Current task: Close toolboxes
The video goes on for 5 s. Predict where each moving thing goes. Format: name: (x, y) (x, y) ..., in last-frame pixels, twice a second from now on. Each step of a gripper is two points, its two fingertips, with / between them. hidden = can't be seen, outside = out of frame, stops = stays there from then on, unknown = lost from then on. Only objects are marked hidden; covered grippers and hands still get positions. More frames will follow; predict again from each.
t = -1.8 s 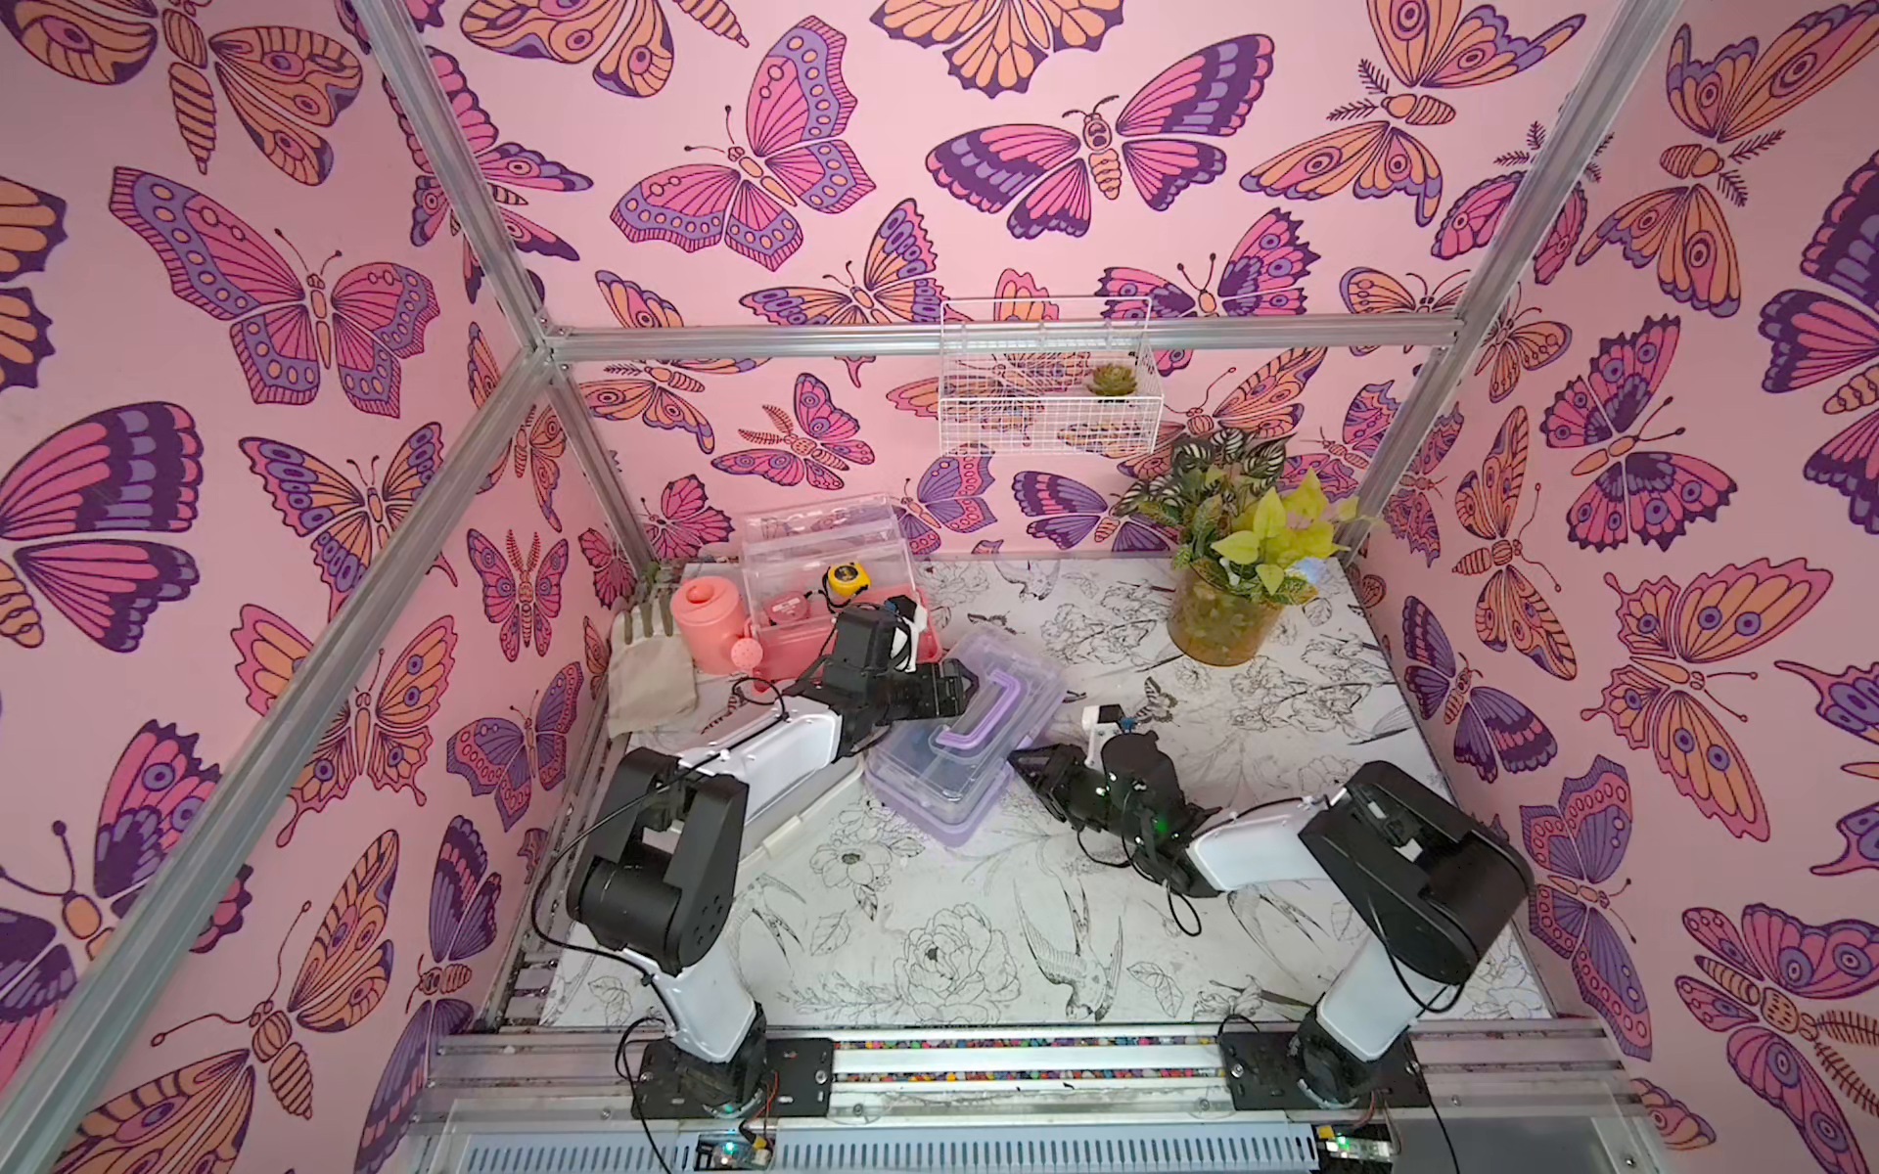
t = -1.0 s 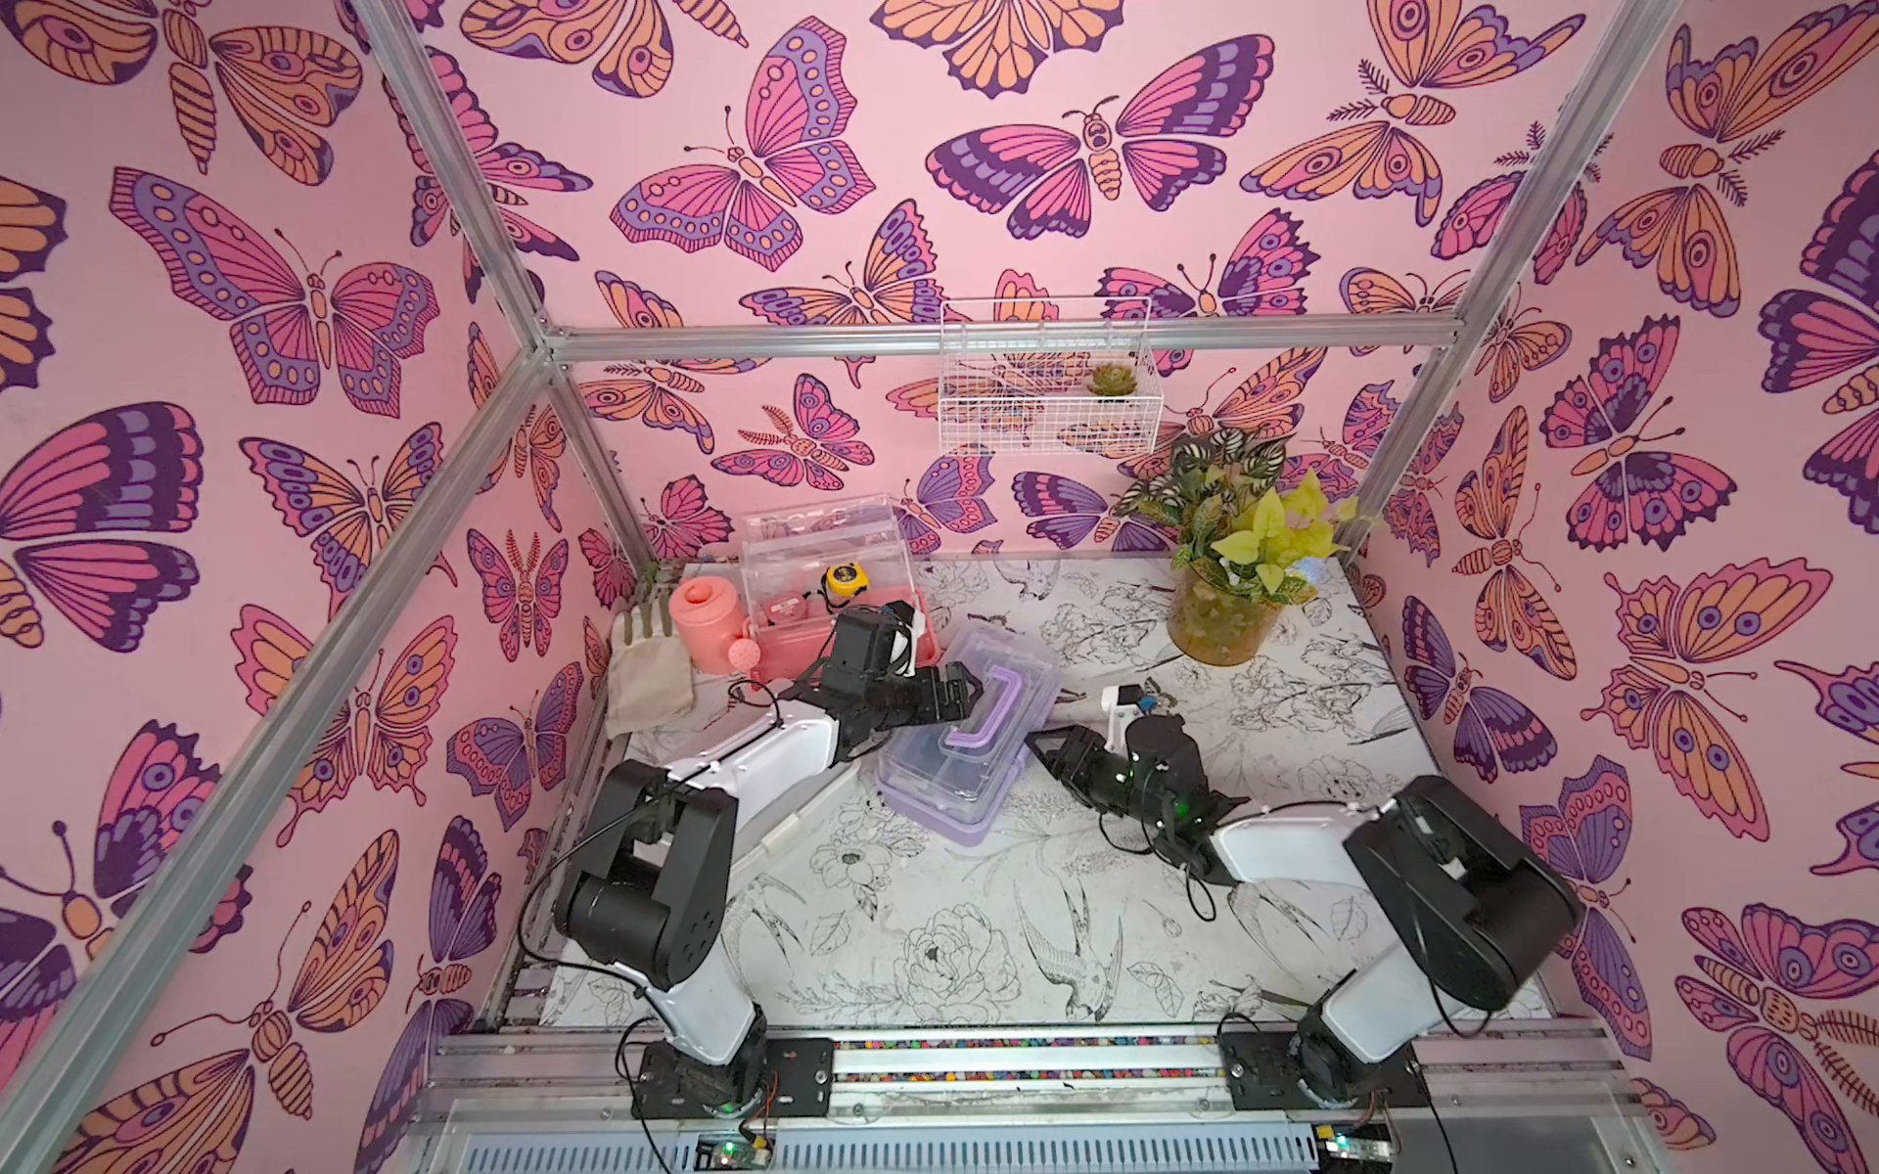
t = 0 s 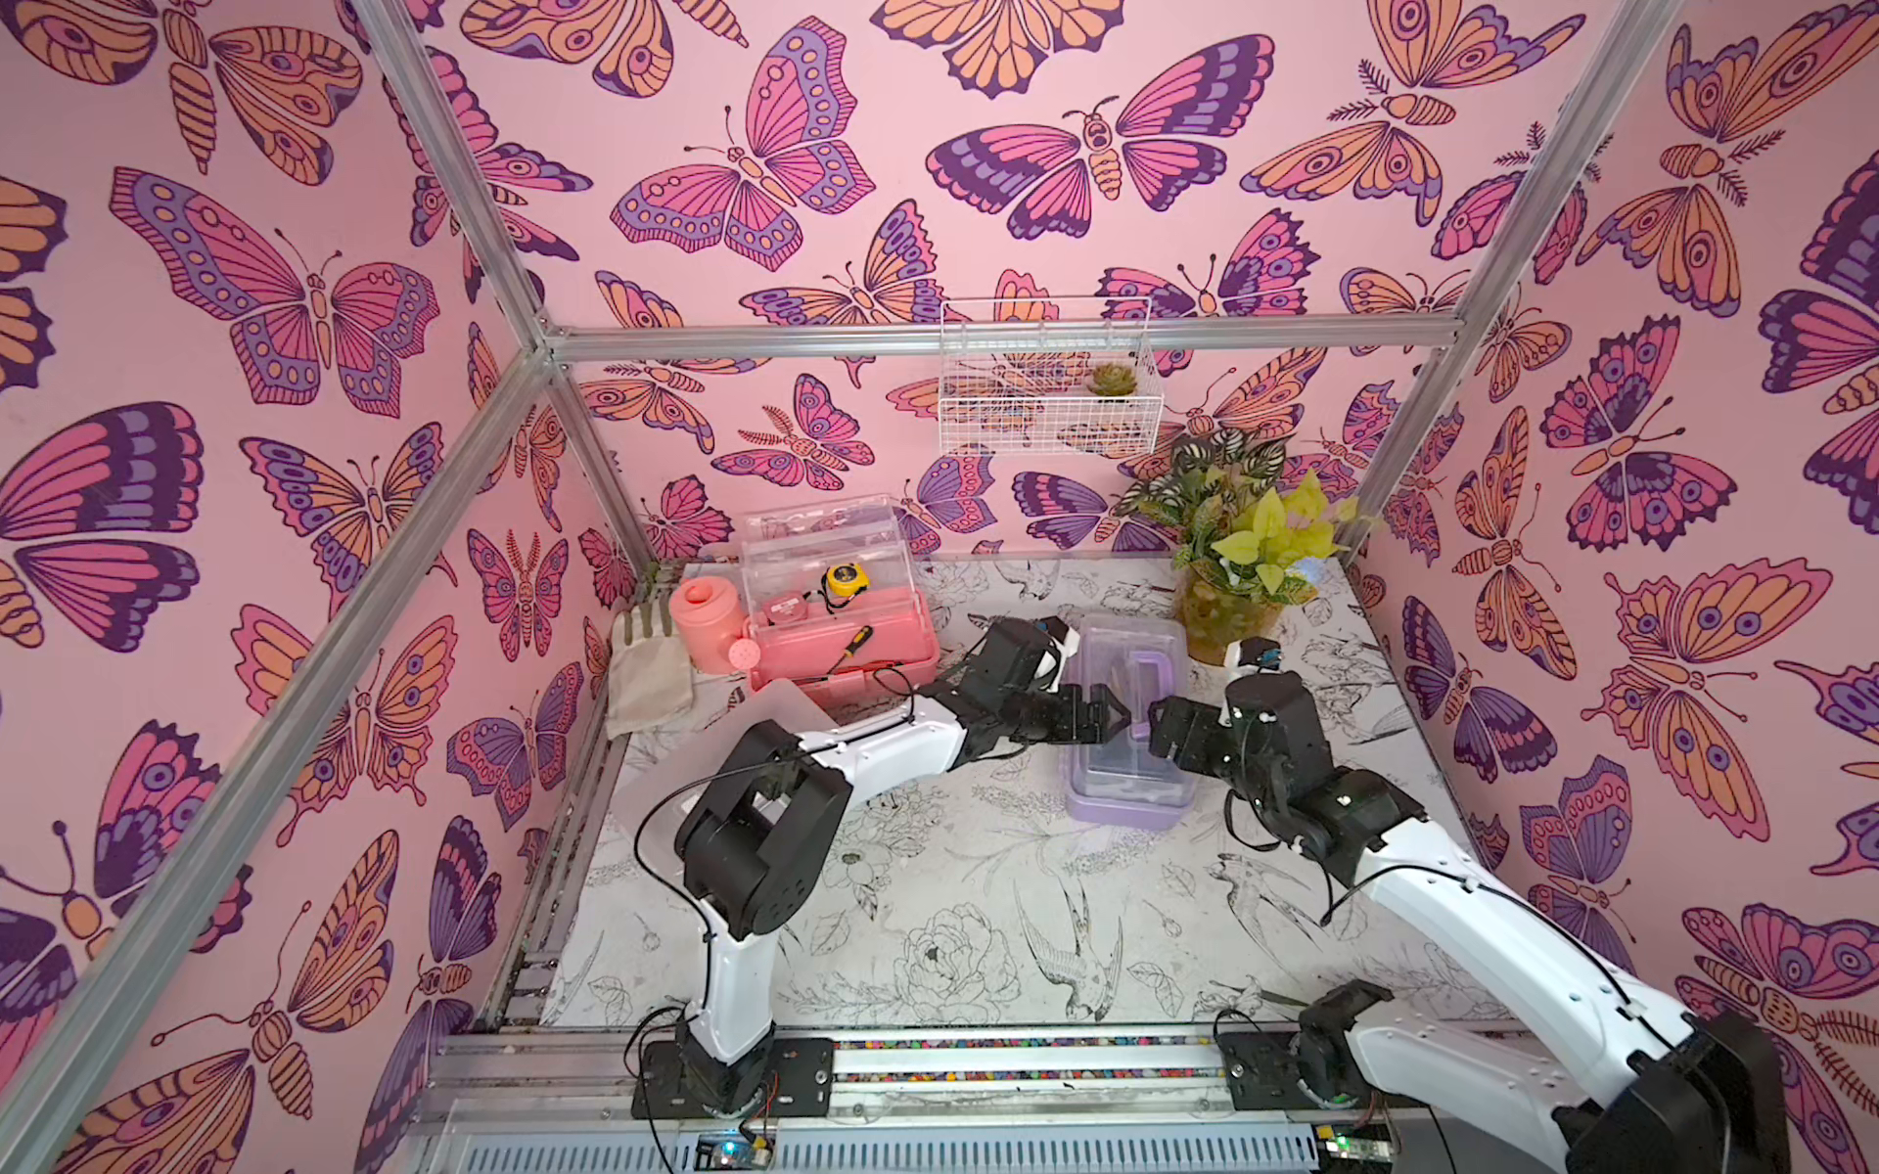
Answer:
purple toolbox with clear lid: (1133, 722) (1133, 722) (1133, 722) (1133, 722) (1133, 722) (1154, 724) (1190, 730) stops
pink toolbox with clear lid: (837, 608) (837, 608) (837, 608) (837, 608) (854, 608) (922, 641) (977, 670) stops
robot's left gripper: (1075, 720)/(1130, 717) (982, 696)/(1041, 688) (835, 687)/(896, 663) (832, 680)/(891, 657) (837, 677)/(895, 655) (840, 677)/(897, 654) (828, 646)/(876, 620) (830, 614)/(862, 593) (844, 638)/(869, 621) (849, 636)/(864, 626) (861, 628)/(865, 627)
robot's right gripper: (1152, 708)/(1220, 724) (1109, 672)/(1156, 680) (971, 654)/(1002, 654) (921, 639)/(945, 640) (934, 645)/(938, 646) (1033, 683)/(1037, 683) (1096, 718)/(1099, 718) stops

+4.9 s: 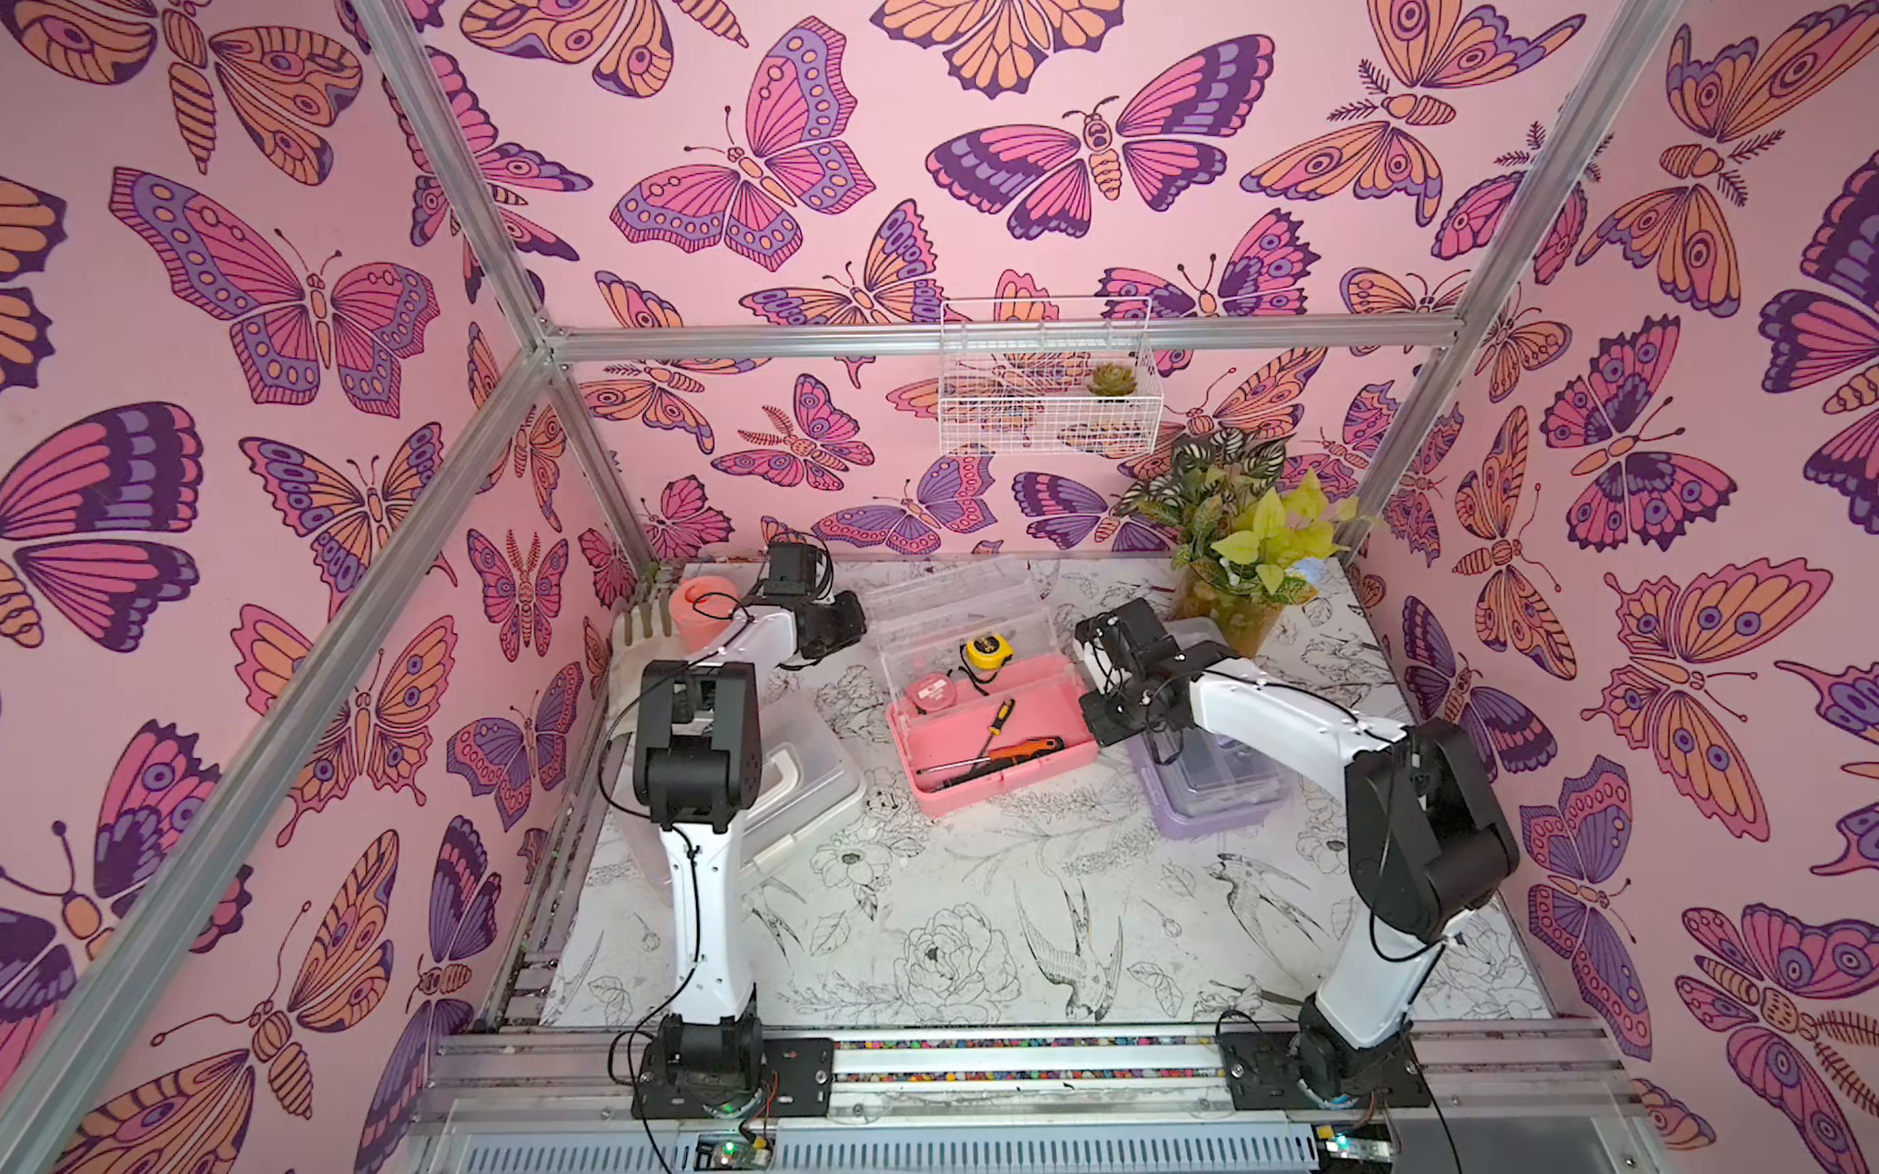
pink toolbox with clear lid: (981, 684) (978, 689) (985, 682) (1002, 683) (1037, 699) (1048, 714) (1042, 720) (1043, 727) (1006, 712) (981, 704) (969, 710)
robot's left gripper: (862, 628)/(865, 626) (847, 617)/(851, 616) (860, 604)/(863, 604) (887, 635)/(891, 636) (940, 671)/(968, 683) (904, 694)/(978, 725) (874, 681)/(951, 700) (888, 670)/(962, 687) (912, 630)/(978, 639) (940, 628)/(992, 627) (944, 652)/(988, 651)
robot's right gripper: (1097, 720)/(1100, 718) (1092, 719)/(1095, 718) (1089, 701)/(1092, 701) (1097, 678)/(1121, 677) (1096, 725)/(1121, 727) (1123, 769)/(1149, 773) (1131, 778)/(1158, 786) (1124, 769)/(1150, 777) (1071, 724)/(1094, 728) (1048, 731)/(1068, 731) (1002, 770)/(1020, 765)

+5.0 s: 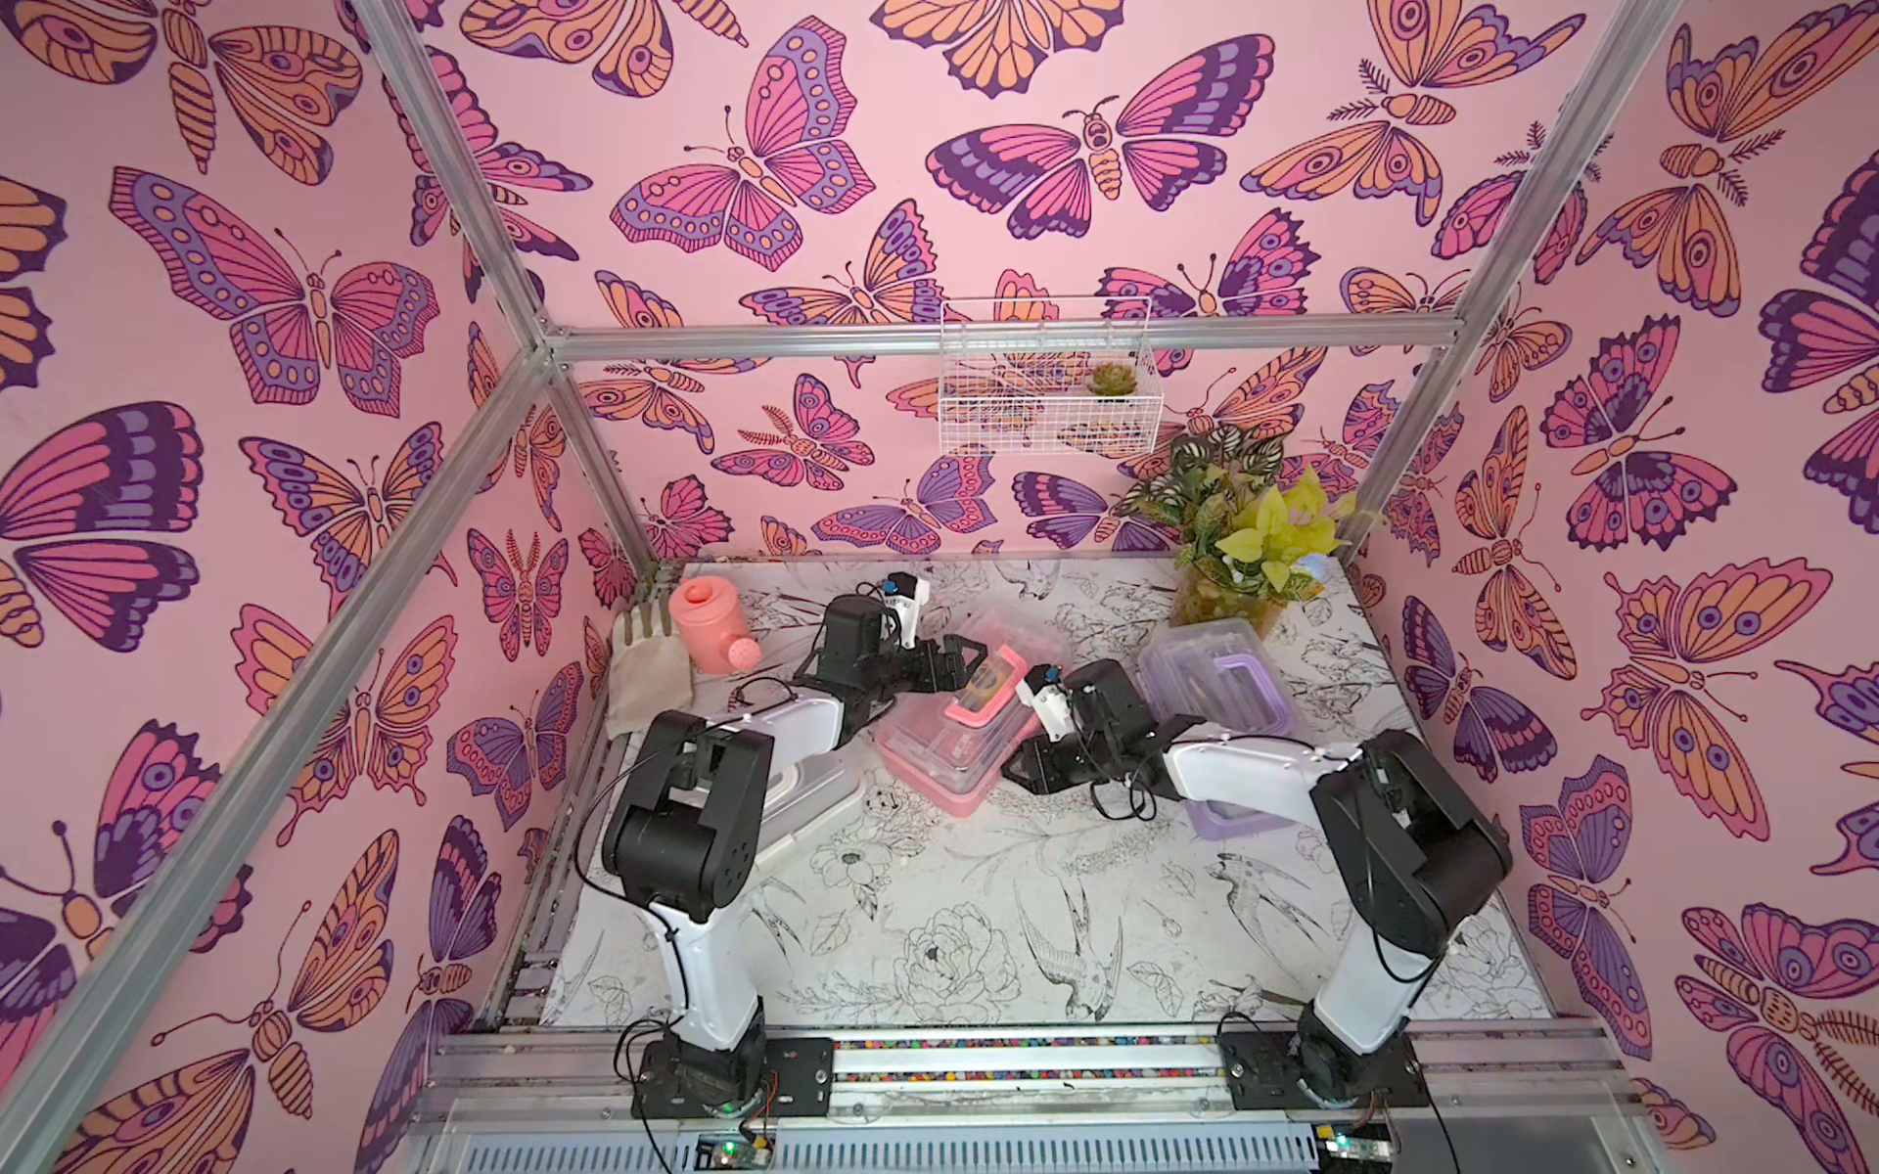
pink toolbox with clear lid: (969, 710) (953, 728) (949, 736) (946, 737) (945, 737) (945, 734) (950, 736) (956, 742) (959, 745) stops
robot's left gripper: (944, 652)/(988, 651) (919, 675)/(965, 674) (907, 686)/(954, 681) (916, 679)/(959, 670) (916, 682)/(959, 673) (915, 682)/(957, 673) (916, 686)/(958, 676) stops
robot's right gripper: (1002, 771)/(1020, 765) (971, 803)/(987, 794) (979, 818)/(1004, 798) (1008, 802)/(1044, 766) (991, 779)/(1020, 748) (994, 773)/(1015, 750) (998, 776)/(1019, 753) (1002, 781)/(1024, 759) (1006, 786)/(1027, 764) (1009, 791)/(1030, 768) (1016, 800)/(1037, 777)

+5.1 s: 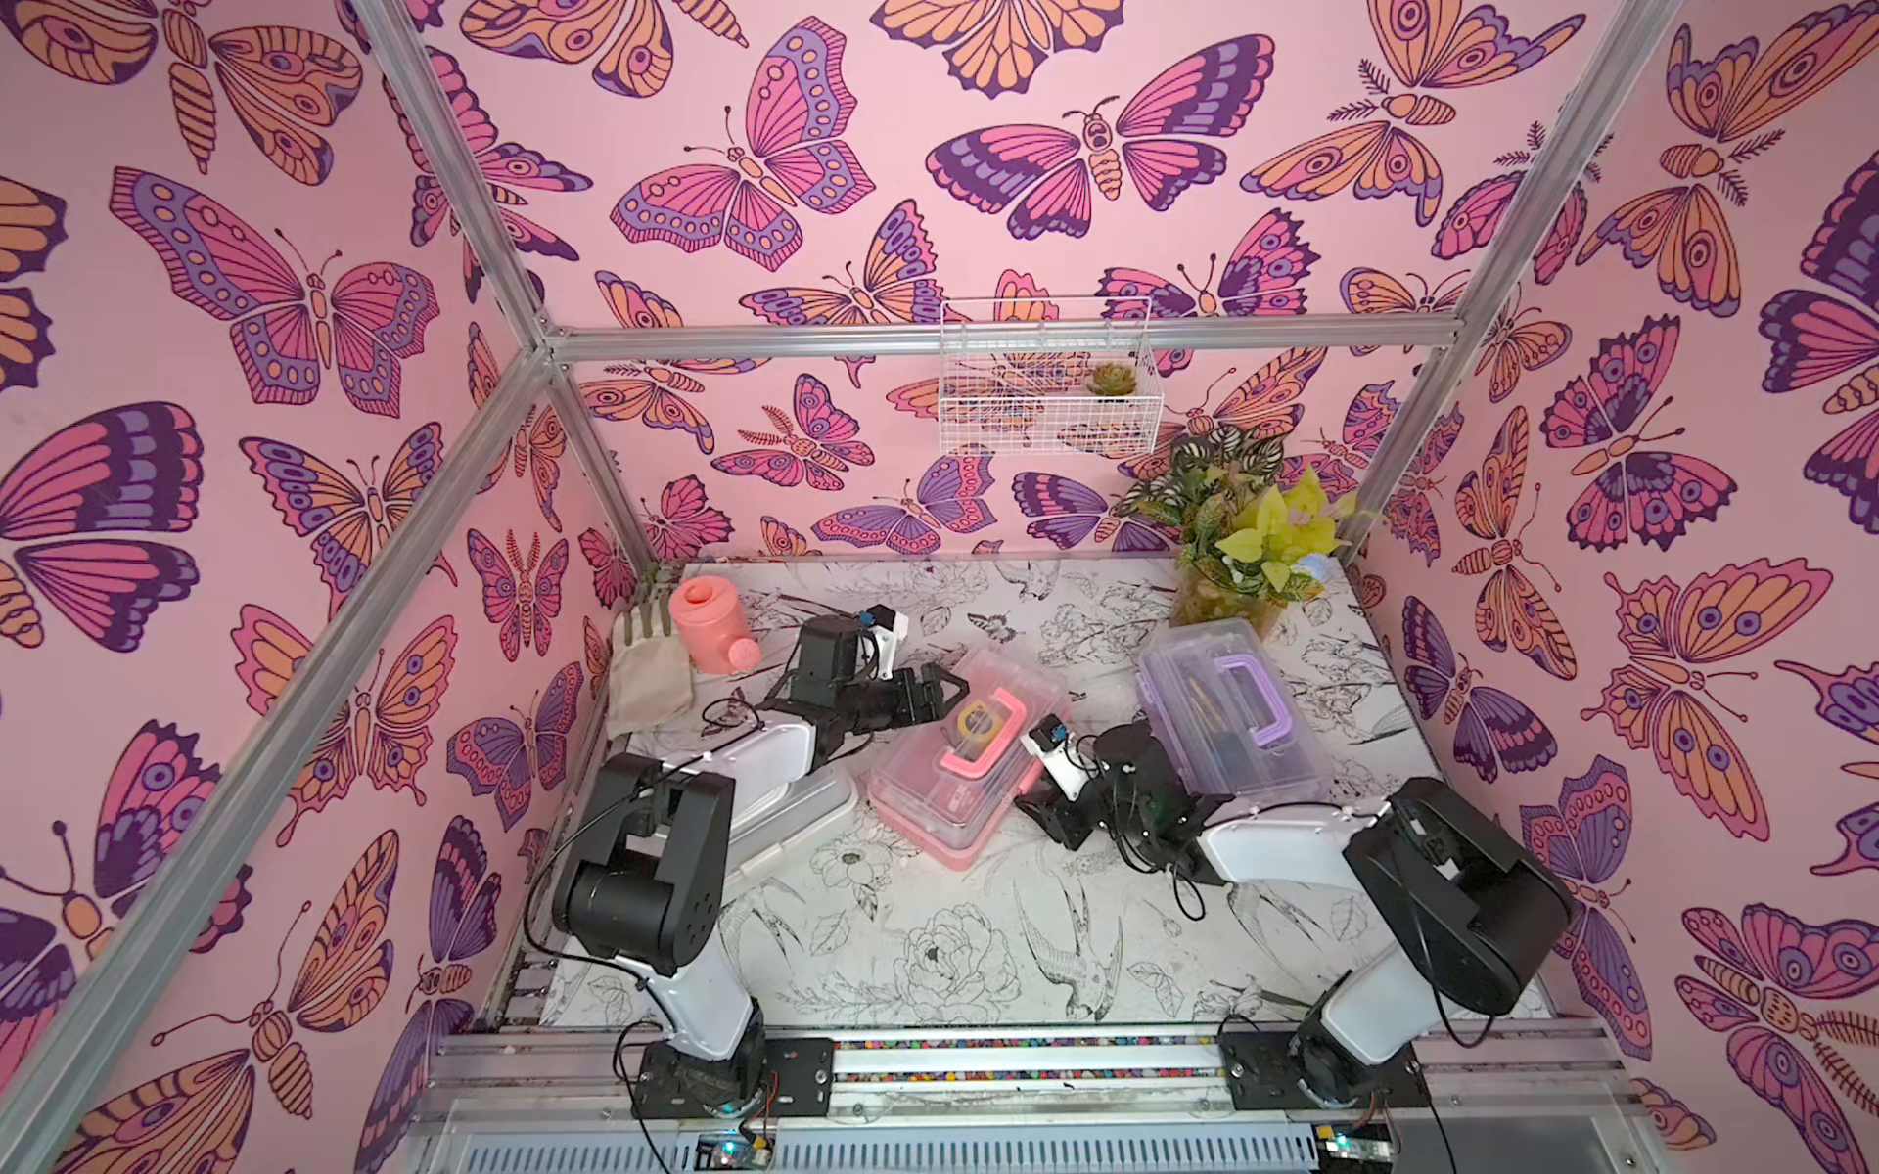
pink toolbox with clear lid: (966, 757) (958, 755) (963, 757) (962, 757) (958, 755) (954, 751) (954, 751) (957, 751) (957, 751) (953, 743) (941, 723)
robot's right gripper: (1017, 801)/(1037, 778) (1007, 796)/(1026, 772) (1016, 799)/(1037, 775) (1019, 797)/(1039, 772) (1014, 785)/(1033, 758) (1012, 791)/(1031, 765) (1009, 793)/(1032, 761) (1034, 793)/(1073, 763) (1029, 767)/(1058, 771) (1004, 759)/(1021, 767) (994, 737)/(1006, 744)

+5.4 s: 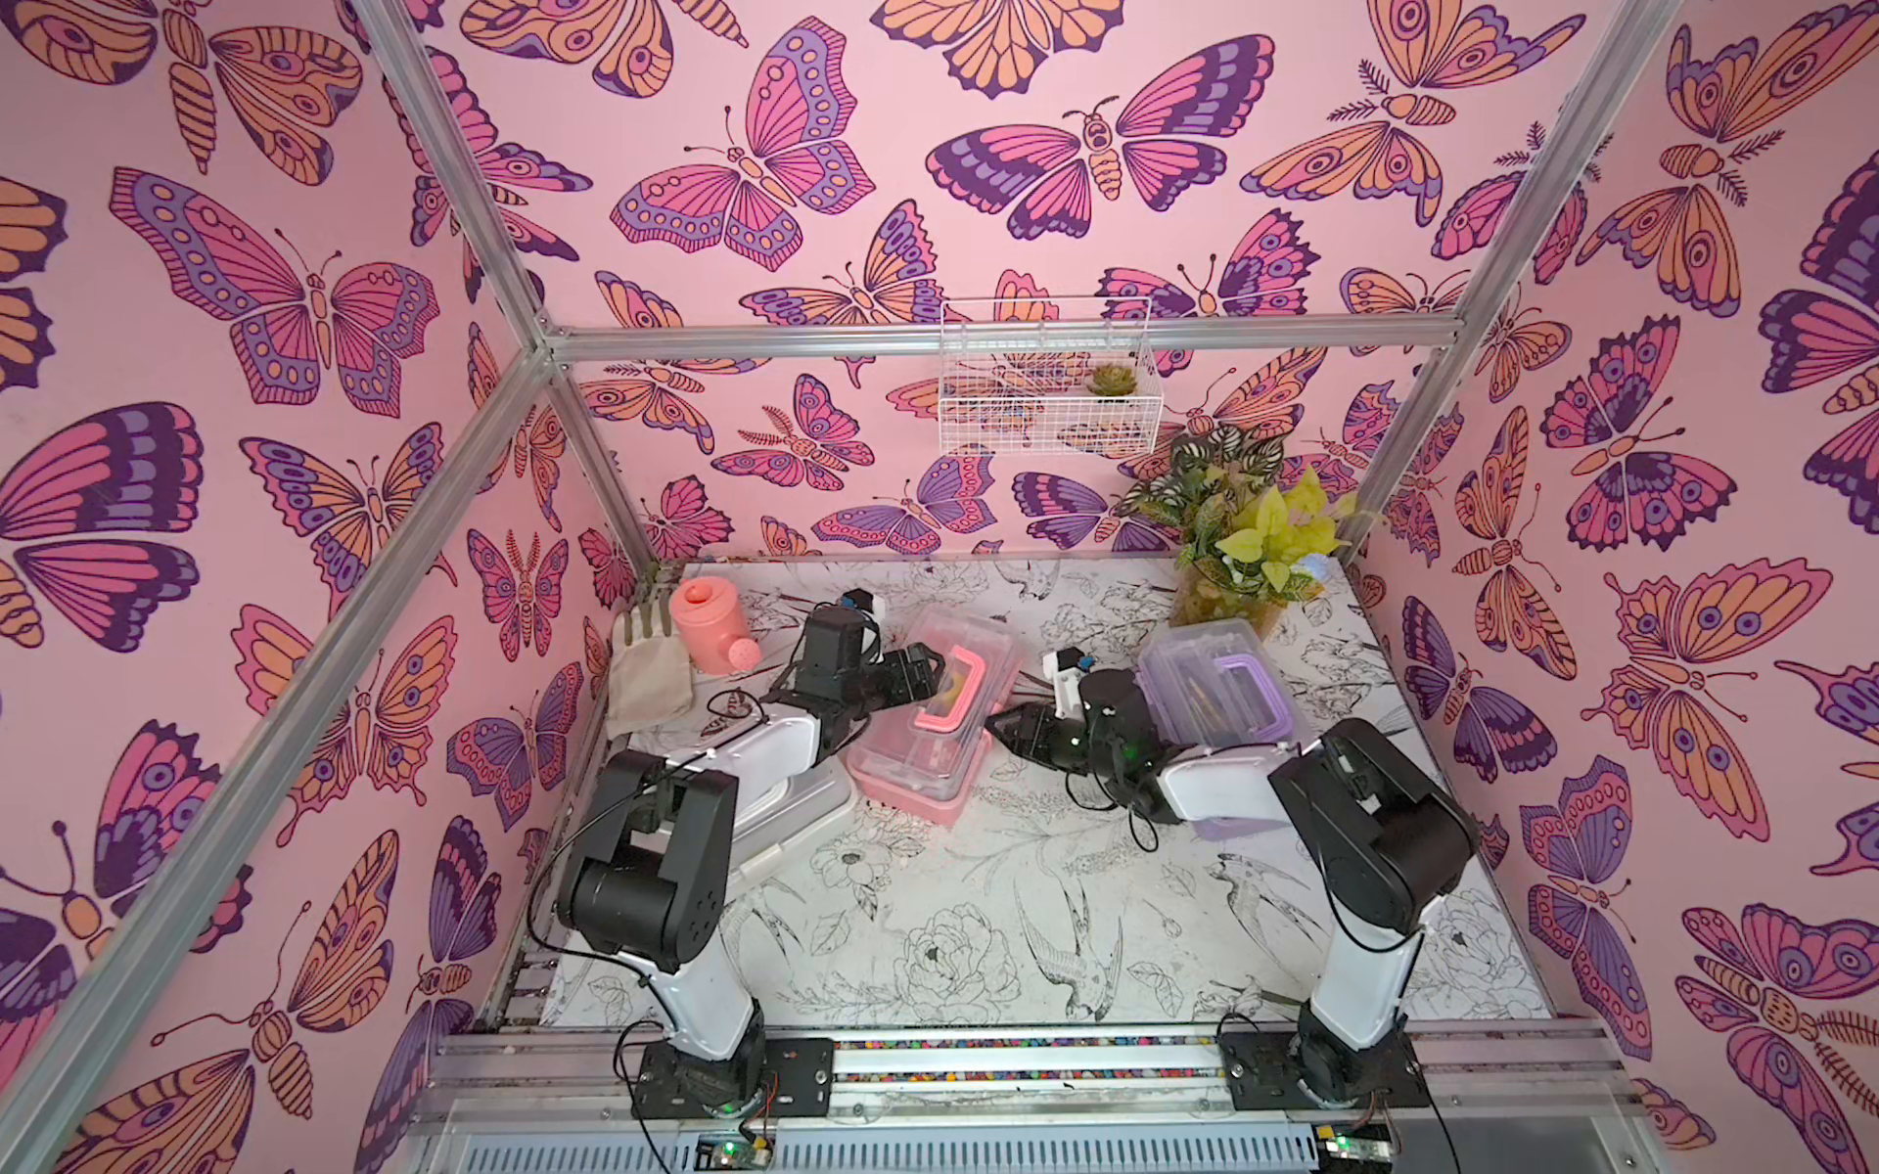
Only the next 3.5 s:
purple toolbox with clear lid: (1230, 728) (1230, 728) (1230, 728) (1222, 728) (1188, 726) (1147, 719) stops
pink toolbox with clear lid: (934, 713) (904, 687) stops
robot's left gripper: (899, 676)/(947, 663) (861, 659)/(906, 638) (862, 661)/(911, 634) (805, 649)/(868, 627) (732, 720)/(807, 697) (709, 725)/(786, 709) (712, 691)/(787, 684) (722, 678)/(796, 675)
robot's right gripper: (984, 722)/(1001, 730) (962, 657)/(982, 663) (1093, 635)/(1132, 639) (1262, 710)/(1320, 735) (1181, 708)/(1223, 724) (1199, 694)/(1254, 702) (1217, 720)/(1277, 723) (1213, 719)/(1283, 721)

